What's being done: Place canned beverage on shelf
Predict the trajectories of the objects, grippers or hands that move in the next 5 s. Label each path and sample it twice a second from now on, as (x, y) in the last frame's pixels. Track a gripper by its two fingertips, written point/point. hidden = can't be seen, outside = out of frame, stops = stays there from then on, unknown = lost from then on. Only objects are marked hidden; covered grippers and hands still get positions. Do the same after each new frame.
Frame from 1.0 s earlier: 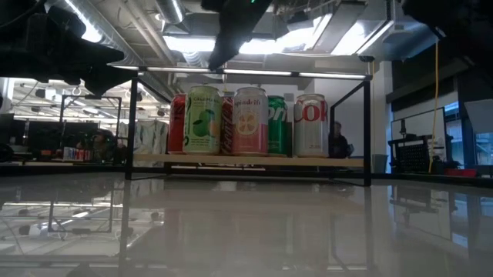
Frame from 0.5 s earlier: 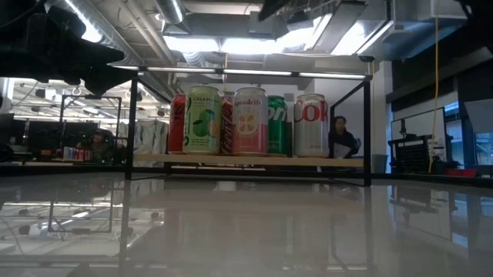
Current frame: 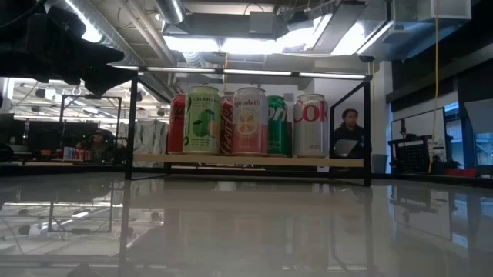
right gripper: outside outside (385, 40)/(393, 22) (404, 45)/(413, 23) (392, 59)/(399, 38) (382, 78)/(391, 58) (378, 86)/(389, 68) (381, 82)/(392, 64) stops

